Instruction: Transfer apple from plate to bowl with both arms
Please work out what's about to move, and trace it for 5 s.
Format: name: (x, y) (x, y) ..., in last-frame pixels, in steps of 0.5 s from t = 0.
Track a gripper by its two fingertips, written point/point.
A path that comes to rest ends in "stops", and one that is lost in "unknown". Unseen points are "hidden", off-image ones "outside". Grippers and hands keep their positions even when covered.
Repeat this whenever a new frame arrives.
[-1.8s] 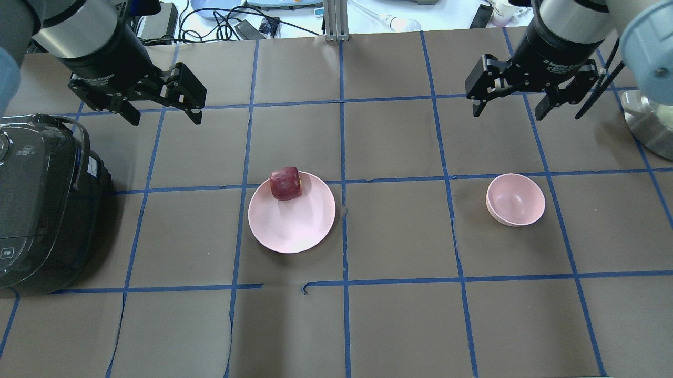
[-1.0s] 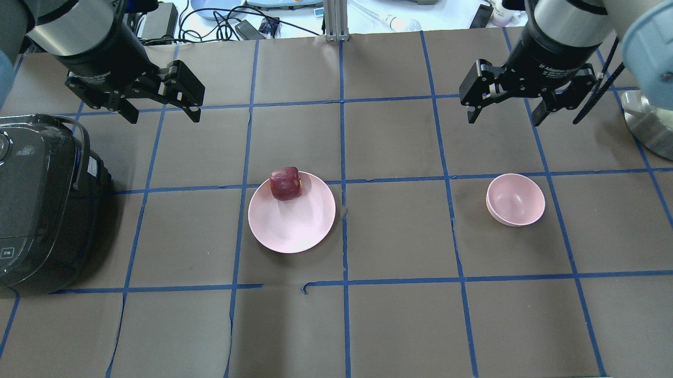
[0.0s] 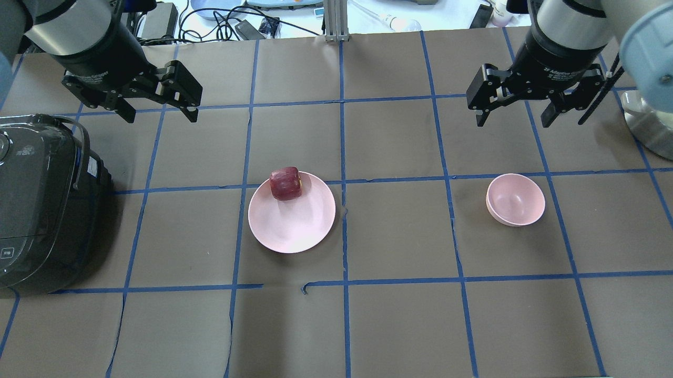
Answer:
red apple: (285, 184) (285, 184) (285, 184) (285, 184) (285, 184) (285, 184) (285, 184) (285, 184) (287, 184) (287, 176) (283, 158)
small pink bowl: (515, 200) (515, 200) (515, 200) (515, 200) (515, 200) (515, 200) (515, 200) (515, 200) (515, 200) (514, 199) (497, 192)
robot's left gripper: (137, 118)/(194, 117) (136, 117)/(193, 115) (133, 112)/(190, 110) (133, 111)/(190, 109) (136, 112)/(193, 110) (176, 126)/(227, 119) (239, 161)/(282, 153) (262, 183)/(300, 178) (272, 188)/(306, 182) (274, 180)/(303, 176) (269, 159)/(298, 154)
robot's right gripper: (481, 122)/(540, 123) (480, 123)/(539, 124) (479, 124)/(538, 125) (479, 125)/(539, 127) (481, 126)/(540, 127) (483, 124)/(542, 125) (505, 129)/(559, 127) (527, 167)/(569, 163) (522, 201)/(559, 196) (520, 205)/(550, 202) (531, 204)/(535, 204)

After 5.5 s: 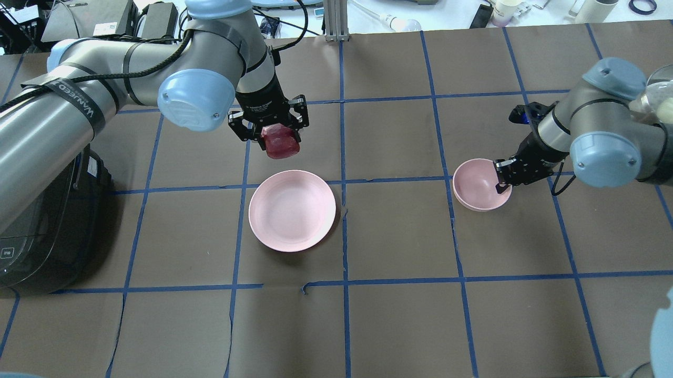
red apple: (280, 141) (290, 142) (300, 147) (316, 154) (342, 163) (370, 181) (397, 204) (397, 211) stops
small pink bowl: (482, 185) (418, 187) (390, 201) (387, 206) (393, 207) stops
robot's left gripper: (266, 147)/(297, 139) (276, 148)/(306, 137) (287, 155)/(317, 142) (297, 161)/(326, 148) (316, 169)/(344, 153) (368, 190)/(393, 171) (386, 212)/(409, 193) (380, 213)/(411, 193) (346, 175)/(386, 160) (282, 130)/(333, 125) (202, 116)/(256, 115)
robot's right gripper: (499, 190)/(502, 190) (434, 191)/(436, 192) (411, 210)/(413, 210) (403, 204)/(416, 204) (415, 174)/(453, 174) (466, 157)/(509, 159) (489, 147)/(536, 149) (498, 135)/(548, 137) (512, 119)/(567, 118) (475, 115)/(529, 113) (471, 118)/(525, 116)

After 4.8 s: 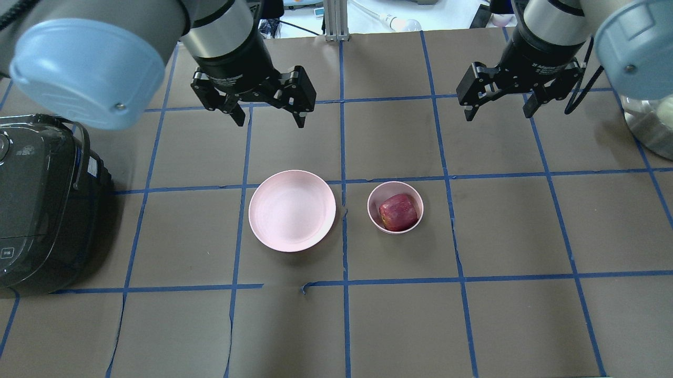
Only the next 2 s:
robot's left gripper: (245, 122)/(300, 122) (164, 119)/(219, 117) (150, 136)/(206, 136) stops
robot's right gripper: (470, 117)/(523, 114) (473, 118)/(527, 116) (479, 118)/(534, 114) (485, 116)/(541, 112) (484, 115)/(541, 111)

